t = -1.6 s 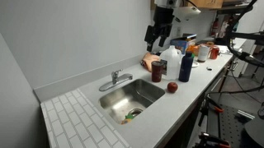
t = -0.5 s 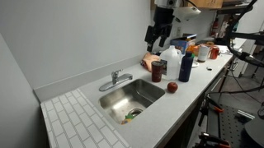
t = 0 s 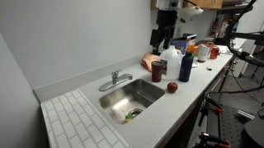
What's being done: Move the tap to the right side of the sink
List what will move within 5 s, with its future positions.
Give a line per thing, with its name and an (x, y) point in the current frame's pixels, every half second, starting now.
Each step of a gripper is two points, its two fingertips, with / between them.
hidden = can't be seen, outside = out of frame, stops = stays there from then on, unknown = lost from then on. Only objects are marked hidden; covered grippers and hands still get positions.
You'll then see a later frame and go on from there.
gripper: (165, 48)/(155, 54) (165, 49)/(156, 54) (165, 52)/(157, 58) (147, 65)/(139, 72) (135, 70)/(128, 78) (131, 73)/(125, 80) (131, 73)/(125, 81) (128, 73)/(123, 81) (120, 73)/(115, 82) (120, 80)/(115, 89) (123, 79)/(119, 87)

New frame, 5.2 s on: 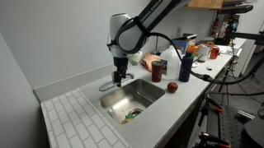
chrome tap spout: (126, 76) (128, 74) (130, 72) (130, 71) (130, 69) stops
gripper: (124, 78)/(119, 86) (127, 76)/(122, 84) (132, 73)/(127, 80) (136, 69)/(130, 76) (139, 65)/(132, 72) (137, 58)/(130, 64) (134, 57)/(127, 64) (133, 58)/(126, 64) (133, 53)/(125, 60) (134, 53)/(126, 59) (137, 53)/(129, 59)

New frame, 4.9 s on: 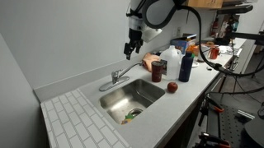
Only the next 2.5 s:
gripper: (137, 53)/(128, 59) (140, 53)/(132, 59) (142, 54)/(134, 60) stops

